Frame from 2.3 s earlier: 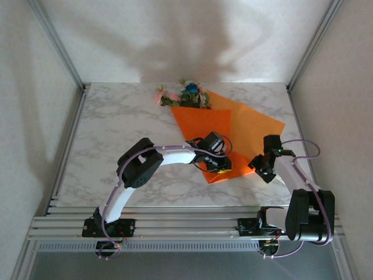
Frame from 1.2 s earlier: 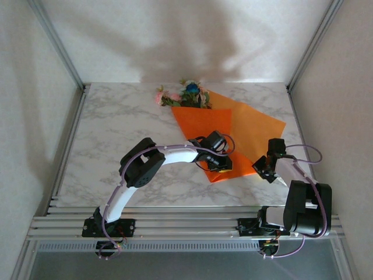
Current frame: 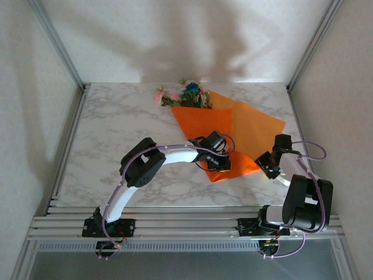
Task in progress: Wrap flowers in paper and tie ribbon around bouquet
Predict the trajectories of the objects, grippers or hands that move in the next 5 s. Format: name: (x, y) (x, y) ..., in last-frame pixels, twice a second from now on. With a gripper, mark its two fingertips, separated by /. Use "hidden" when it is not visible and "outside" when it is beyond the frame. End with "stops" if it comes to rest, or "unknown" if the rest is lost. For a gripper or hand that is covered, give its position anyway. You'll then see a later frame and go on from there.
orange wrapping paper: (228, 132) (230, 132) (223, 127) (217, 123) (216, 122) (217, 123) (214, 125) (211, 127) (209, 129) stops
robot's left gripper: (230, 170)/(230, 170) (230, 170)/(230, 170) (229, 169)/(229, 169) (229, 168)/(229, 168) (212, 156)/(214, 155) (223, 141)/(225, 140) (223, 144)/(225, 143) (216, 143)/(216, 143) (206, 129)/(206, 128) (208, 117)/(218, 113) (202, 108)/(216, 106)
robot's right gripper: (258, 164)/(264, 172) (265, 168)/(265, 168) (250, 147)/(250, 147) (236, 152)/(236, 152) (238, 154)/(239, 154) (237, 154)/(238, 154) (226, 154)/(227, 154) (218, 156)/(218, 156) (217, 155)/(217, 155) (214, 158)/(214, 158) (213, 159)/(213, 159)

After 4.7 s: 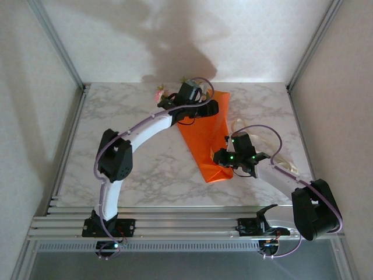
orange wrapping paper: (207, 129) (206, 129) (206, 129) (207, 128) (209, 127) (209, 127) (209, 127) (208, 127) (207, 127) (207, 126) (198, 131)
robot's left gripper: (207, 111)/(218, 109) (199, 97)/(212, 94) (199, 98)/(212, 96) (206, 101)/(206, 101) (193, 104)/(193, 104) (178, 109)/(186, 105) (205, 118)/(210, 114) (201, 146)/(205, 143) (200, 148)/(203, 145) (199, 147)/(202, 145) (178, 143)/(186, 139)
robot's right gripper: (213, 159)/(214, 159) (213, 159)/(213, 159) (212, 158)/(212, 159) (210, 160)/(210, 160) (210, 163)/(210, 163) (210, 166)/(210, 166) (209, 165)/(210, 165) (207, 161)/(214, 163) (233, 160)/(240, 165) (232, 168)/(232, 168) (216, 173)/(217, 173)

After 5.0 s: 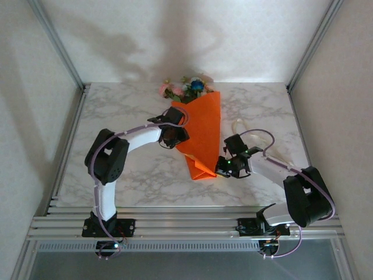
orange wrapping paper: (198, 131) (196, 131) (195, 131) (194, 131) (194, 131) (193, 131) (193, 130) (194, 130) (192, 129) (190, 128) (190, 127)
bunch of artificial flowers: (190, 104) (190, 105) (190, 105) (189, 105) (189, 105) (189, 105) (188, 104) (188, 104) (185, 104) (182, 104) (182, 104)
robot's left gripper: (179, 143)/(186, 139) (203, 150)/(210, 145) (190, 168)/(195, 165) (189, 168)/(193, 167) (189, 169)/(191, 168) (189, 169)/(190, 168) (189, 168)/(190, 168) stops
robot's right gripper: (216, 173)/(217, 173) (214, 175)/(214, 175) (209, 170)/(216, 173) (206, 171)/(212, 175) (209, 168)/(216, 172) (209, 167)/(209, 167) (208, 155)/(212, 158) (207, 148)/(212, 151) (206, 135)/(211, 139) (205, 122)/(208, 126) (206, 108)/(209, 113)

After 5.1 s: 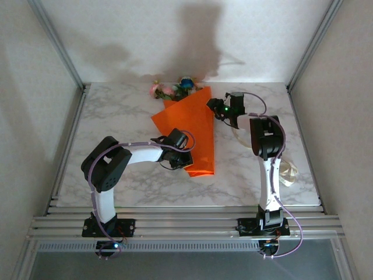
orange wrapping paper: (189, 127) (189, 127) (188, 127) (186, 123) stops
cream ribbon: (267, 154) (267, 154) (267, 154) (267, 154) (267, 154) (266, 152) (264, 146) (257, 146) (237, 161) (223, 174) (220, 173)
robot's left gripper: (189, 165)/(190, 165) (189, 165)/(190, 165) (189, 164)/(189, 164) (184, 159)/(185, 159) stops
robot's right gripper: (207, 104)/(210, 109) (208, 96)/(209, 98) (234, 94)/(238, 103) (259, 142)/(271, 152) (270, 137)/(274, 149) (268, 139)/(268, 142) (264, 96)/(264, 96) (252, 91)/(252, 91) (185, 170)/(185, 170) (161, 181)/(161, 181) (153, 176)/(154, 176)

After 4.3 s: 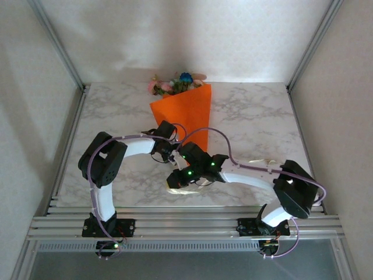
orange wrapping paper: (185, 123) (185, 121) (184, 120) (184, 120) (184, 120) (184, 120) (184, 120) (192, 117) (203, 118) (198, 127) (192, 135)
bunch of artificial flowers: (180, 100) (179, 99) (178, 98) (178, 98) (178, 98) (178, 98) (178, 98) (185, 98) (195, 99) (192, 105) (186, 110)
cream ribbon: (224, 174) (221, 174) (219, 173) (217, 172) (217, 172) (217, 172) (217, 172) (217, 172) (217, 170) (211, 163) (205, 156)
robot's left gripper: (183, 158)/(183, 158) (183, 158)/(183, 158) (180, 156)/(180, 156) (180, 156)/(180, 156) (180, 156)/(180, 156) (180, 156)/(180, 156) (180, 156)/(180, 156) (175, 155)/(184, 153) (178, 181)/(190, 184) (179, 162)/(179, 162) (162, 145)/(163, 145)
robot's right gripper: (167, 186)/(167, 186) (160, 179)/(160, 179) (147, 178)/(153, 176) (188, 151)/(197, 153) (194, 157)/(203, 162) (193, 150)/(201, 155) (191, 153)/(193, 154) (204, 149)/(204, 149) (217, 149)/(217, 150) (212, 152)/(213, 152) (197, 169)/(198, 169)

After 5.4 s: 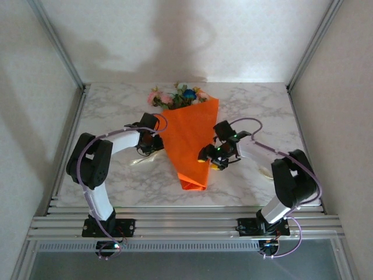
cream ribbon: (202, 155) (202, 155) (201, 154) (201, 153) (201, 153) (201, 152) (200, 143) (208, 138) (214, 137) (219, 139) (221, 142)
robot's left gripper: (157, 150)/(161, 148) (156, 153)/(159, 151) (148, 154)/(153, 149) (137, 136)/(147, 130) (141, 144)/(153, 143) (139, 143)/(139, 143) (120, 73)/(120, 72) (162, 70)/(162, 70) (187, 72)/(187, 72) (232, 118)/(237, 115) (196, 115)/(204, 106)
robot's right gripper: (200, 161)/(211, 166) (255, 148)/(261, 159) (263, 157)/(264, 160) (263, 151)/(263, 151) (263, 148)/(263, 148) (262, 147)/(262, 147) (262, 127)/(262, 127) (255, 128)/(256, 128) (252, 131)/(252, 131) (247, 144)/(247, 144) (248, 145)/(248, 145)

